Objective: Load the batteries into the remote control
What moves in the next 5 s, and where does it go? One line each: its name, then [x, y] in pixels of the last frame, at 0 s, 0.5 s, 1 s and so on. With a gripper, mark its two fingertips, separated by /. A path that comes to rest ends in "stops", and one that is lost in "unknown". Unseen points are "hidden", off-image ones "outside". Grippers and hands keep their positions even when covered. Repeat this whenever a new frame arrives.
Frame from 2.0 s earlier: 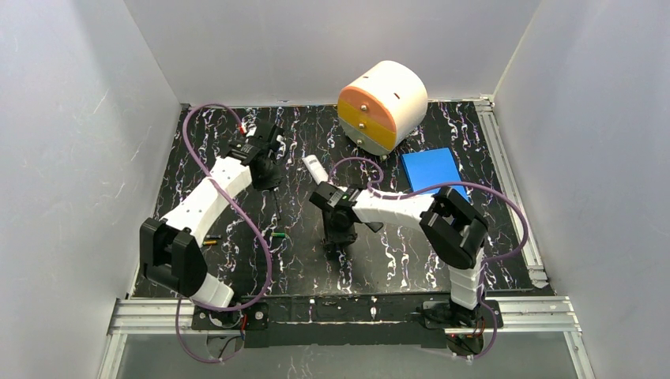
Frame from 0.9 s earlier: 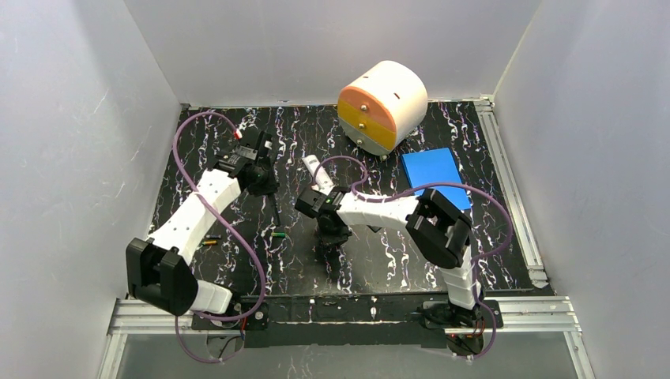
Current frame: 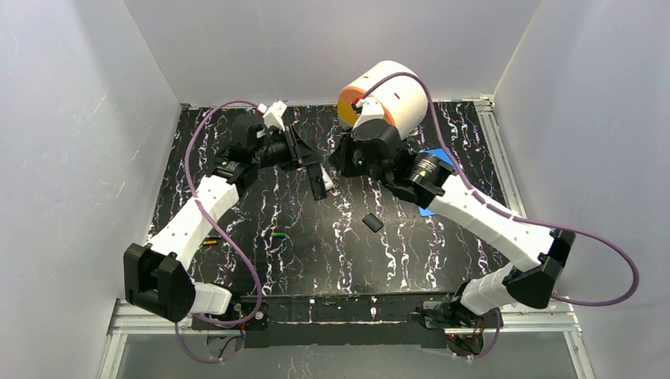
black remote control: [314, 177] [329, 142] [332, 127] [333, 123] [333, 122] [332, 119] stops
robot's left gripper: [321, 158]/[322, 157] [337, 129]/[337, 128] [340, 121]/[340, 120] [341, 116]/[341, 115] [341, 115]/[341, 114] [340, 111]/[340, 109] [340, 106]/[339, 105] stops
robot's right gripper: [331, 158]/[334, 158] [327, 152]/[329, 151] [330, 148]/[333, 147] [329, 147]/[335, 144] [329, 141]/[342, 137] [321, 132]/[348, 129] [341, 121]/[361, 135] [330, 115]/[341, 135] [328, 117]/[332, 131] stops

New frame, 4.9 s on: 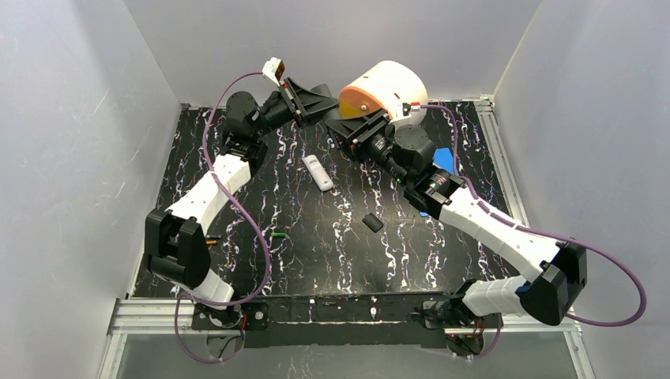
black remote control: [330, 115] [330, 115] [331, 115] [332, 120] [327, 174] [323, 221] [317, 215] [305, 203] [279, 187] [267, 182] [255, 181]
robot's left gripper: [338, 103]/[337, 101] [338, 103]/[337, 101] [338, 102]/[337, 101] [337, 108]/[337, 107] [331, 164]/[332, 164] [327, 205]/[329, 204] [311, 208]/[313, 208] [304, 208]/[306, 208] [276, 170]/[278, 170] [264, 166]/[265, 165] [253, 165]/[255, 164]
robot's right gripper: [328, 121]/[330, 131] [328, 122]/[330, 130] [329, 115]/[333, 132] [338, 124]/[350, 137] [333, 177]/[346, 175] [341, 219]/[353, 220] [340, 223]/[355, 223] [337, 229]/[352, 227] [348, 254]/[359, 240] [344, 251]/[351, 235] [333, 244]/[339, 226]

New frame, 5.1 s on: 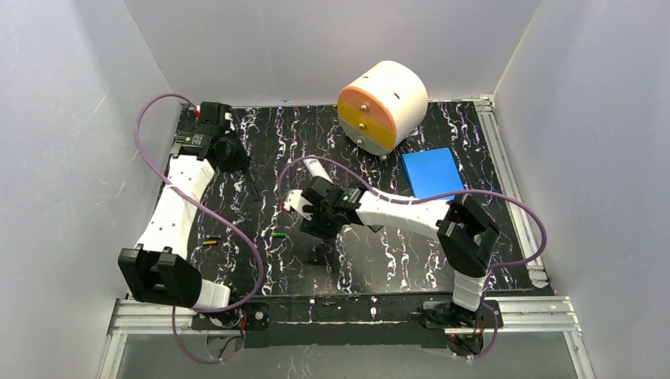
black remote control: [251, 181] [217, 168] [210, 164] [207, 164] [225, 177] [279, 192] [304, 184] [312, 178] stops
black battery: [278, 230] [278, 230] hidden hidden [312, 230] stops
robot's left gripper: [246, 165]/[247, 164] [212, 162]/[214, 160] [207, 163]/[209, 162] [205, 164]/[207, 162] [217, 168]/[219, 167] [281, 178]/[282, 177] [312, 167]/[313, 166] stops
robot's right gripper: [324, 239]/[330, 222] [294, 243]/[301, 225] [277, 244]/[282, 229] [280, 232]/[281, 229] [297, 222]/[299, 220] [315, 186]/[318, 184] [328, 180]/[331, 179] [325, 188]/[328, 187] [321, 189]/[325, 188] [318, 187]/[325, 185] [316, 179]/[332, 177]

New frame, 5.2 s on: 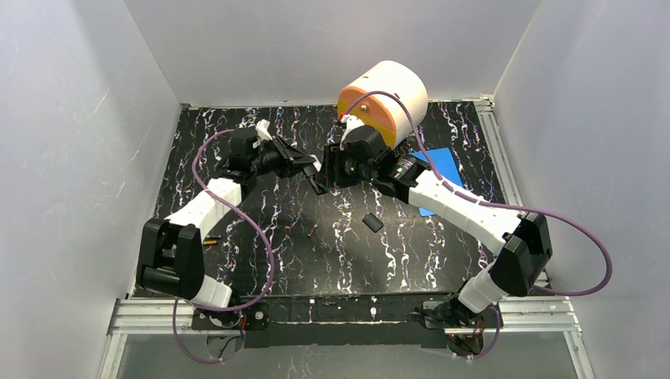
black remote control: [313, 174] [313, 173] [313, 173] [313, 174] [312, 172] [311, 171] [312, 169] [314, 167] [314, 162] [313, 155] [314, 153]
robot's left gripper: [314, 161]/[315, 160] [315, 160]/[315, 158] [315, 159]/[316, 158] [315, 162]/[315, 161] [313, 161]/[314, 160] [311, 158]/[311, 156] [311, 151]/[311, 149] [315, 152]/[315, 150] [319, 151]/[320, 150] [324, 145]/[324, 144] [324, 142]/[324, 141]
robot's right gripper: [316, 178]/[332, 176] [318, 181]/[329, 179] [322, 180]/[326, 179] [321, 180]/[325, 179] [319, 177]/[322, 176] [316, 173]/[319, 173] [316, 163]/[319, 163] [316, 160]/[318, 159] [319, 164]/[343, 161] [321, 181]/[331, 176] [316, 179]/[319, 178]

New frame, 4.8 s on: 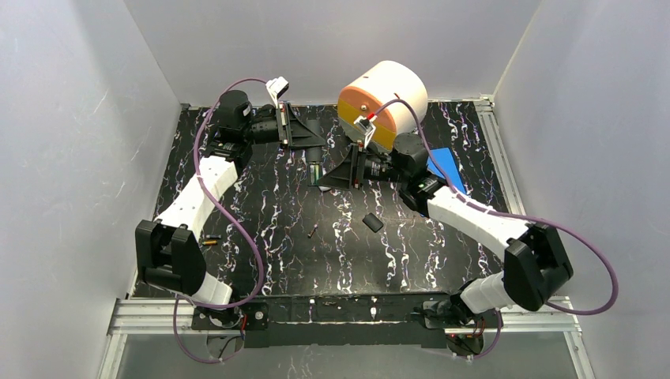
black remote control: [314, 153] [313, 154] [313, 156] [313, 157] [287, 171] [259, 188] [255, 195] [254, 200] [255, 201] [260, 198] [298, 175]
green battery: [317, 174] [316, 175] [317, 179] [318, 180] [293, 187] [265, 199] [262, 206] [260, 211] [261, 212] [266, 210] [304, 188]
robot's left gripper: [324, 143]/[324, 143] [323, 142]/[324, 142] [323, 146]/[323, 145] [323, 148]/[323, 147] [297, 154]/[298, 153] [255, 173]/[257, 172] [252, 184]/[254, 183] [253, 184]/[254, 183] [253, 185]/[255, 184] [259, 184]/[261, 183] [305, 161]/[307, 160]
robot's right gripper: [317, 181]/[321, 178] [315, 178]/[317, 178] [313, 173]/[315, 173] [312, 176]/[316, 176] [325, 162]/[337, 166] [313, 200]/[325, 204] [312, 221]/[325, 224] [311, 227]/[319, 229] [310, 227]/[314, 228] [329, 217]/[329, 217] [353, 155]/[353, 155]

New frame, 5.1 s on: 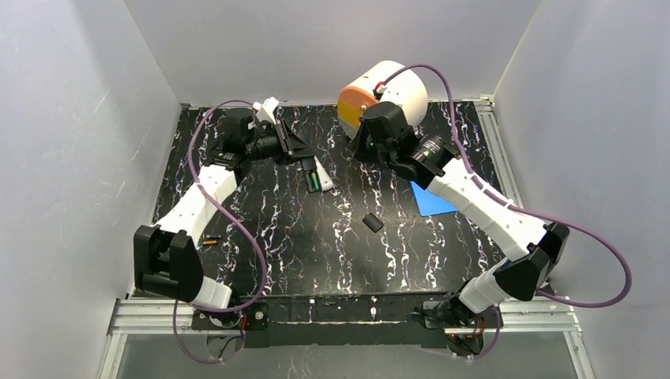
black remote control: [309, 169] [324, 153] [326, 152] [326, 146] [326, 139] [326, 132] [325, 123] stops
green battery: [315, 181] [331, 168] [332, 166] [333, 162] [335, 157] [336, 153] hidden [337, 150] hidden hidden hidden
robot's left gripper: [315, 153]/[316, 152] [333, 138]/[334, 137] [334, 136]/[335, 135] [334, 134]/[335, 133] [335, 132]/[335, 131] [333, 120]/[333, 119] [329, 109]/[329, 108] stops
robot's right gripper: [351, 147]/[352, 147] [334, 151]/[335, 151] [329, 154]/[330, 154] [324, 156]/[330, 155] [323, 151]/[345, 152] [334, 142]/[351, 158] [321, 132]/[330, 152] [321, 126]/[325, 143] [322, 131]/[324, 141] [321, 133]/[322, 140] [325, 126]/[330, 141]

